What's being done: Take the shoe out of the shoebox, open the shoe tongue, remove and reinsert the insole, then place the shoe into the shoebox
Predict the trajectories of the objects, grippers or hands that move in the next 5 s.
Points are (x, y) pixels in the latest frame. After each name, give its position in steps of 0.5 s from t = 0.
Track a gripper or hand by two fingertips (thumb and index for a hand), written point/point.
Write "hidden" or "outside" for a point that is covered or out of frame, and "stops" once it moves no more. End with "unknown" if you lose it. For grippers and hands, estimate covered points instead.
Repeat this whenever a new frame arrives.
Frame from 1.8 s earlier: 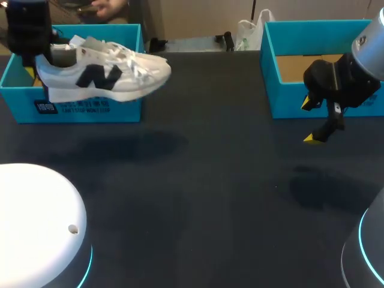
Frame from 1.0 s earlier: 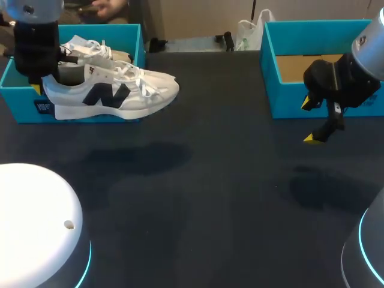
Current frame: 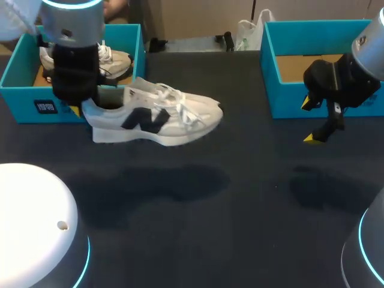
white sneaker with black logo: (152, 114) (184, 134) (201, 146) (204, 160) (204, 179) (202, 184) stops
human hand on the left: outside outside outside outside outside outside outside (23, 24)/(18, 33) (20, 21)/(12, 26) (20, 19)/(12, 24) (21, 14)/(15, 19)
human hand on the right: (92, 4)/(97, 14) outside outside outside (94, 7)/(98, 16) (91, 6)/(95, 15) (72, 2)/(74, 13) (35, 17)/(39, 23) (30, 20)/(36, 25) outside outside
robot's left gripper: (89, 116)/(82, 115) (121, 136)/(115, 135) (139, 144)/(133, 143) (144, 161)/(137, 160) (145, 178)/(139, 177) (147, 182)/(142, 181) (153, 185)/(136, 182) (162, 178)/(129, 175) (157, 157)/(122, 162) (145, 153)/(110, 157) (141, 148)/(107, 157)

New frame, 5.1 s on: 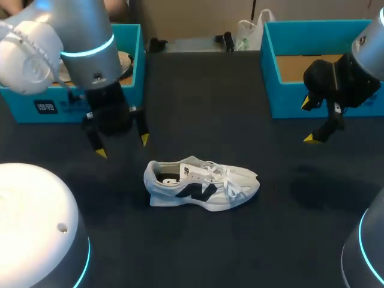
human hand on the left: (22, 13)/(15, 18) outside outside (28, 23)/(19, 27) (25, 23)/(17, 27) (26, 24)/(18, 28) stops
robot's left gripper: (141, 144)/(107, 155) (140, 129)/(112, 146) (129, 129)/(109, 150) (118, 137)/(102, 159) (113, 149)/(98, 172) (117, 156)/(105, 181) (118, 162)/(108, 188) (120, 163)/(112, 189) (129, 173)/(126, 199) (137, 172)/(134, 197) (146, 174)/(144, 197)

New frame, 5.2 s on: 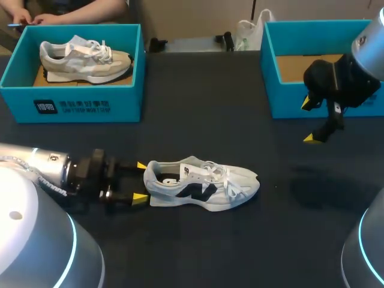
robot's left gripper: (149, 174)/(146, 197) (156, 173)/(154, 196) (162, 175)/(160, 199) (166, 176)/(166, 199) stops
robot's right gripper: (308, 141)/(305, 112) (308, 141)/(305, 112) (308, 141)/(305, 112) (308, 141)/(305, 112) (308, 141)/(305, 112) (308, 141)/(305, 112) (282, 147)/(293, 124) (262, 146)/(289, 132) (252, 138)/(284, 131) (232, 142)/(268, 142) (213, 144)/(249, 145)

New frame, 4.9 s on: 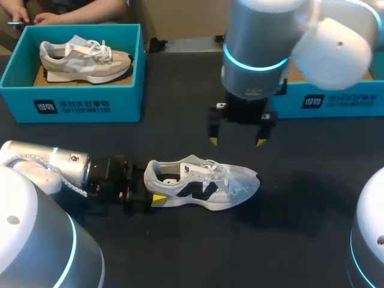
robot's right gripper: (218, 142)/(254, 143) (200, 151)/(236, 150) (194, 160)/(228, 153) (181, 161)/(214, 154) (170, 167)/(202, 160) (169, 169)/(201, 162) (171, 172)/(202, 163) (171, 176)/(200, 167) (176, 176)/(205, 165) (185, 180)/(213, 169) (188, 177)/(215, 165)

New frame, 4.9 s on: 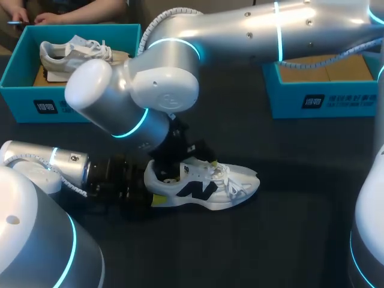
robot's right gripper: (187, 178)/(215, 166) (193, 171)/(211, 164) (204, 165)/(205, 165) (225, 163)/(226, 163) (239, 169)/(240, 169) (242, 179)/(255, 177) (229, 168)/(260, 161) (215, 152)/(247, 143) (200, 146)/(230, 129) (198, 143)/(211, 128) (188, 144)/(188, 143)

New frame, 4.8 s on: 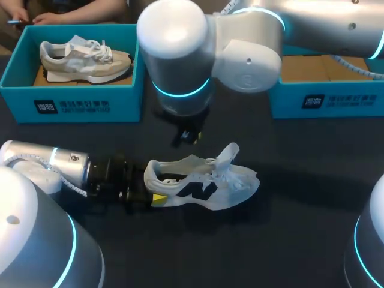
robot's right gripper: (194, 141)/(196, 138) (184, 156)/(184, 156) (180, 157)/(180, 157) (178, 160)/(178, 160) (182, 163)/(182, 163) (183, 166)/(183, 166) (183, 170)/(183, 170) (185, 173)/(185, 173) (185, 178)/(186, 173) (184, 181)/(186, 172) (185, 188)/(187, 178)

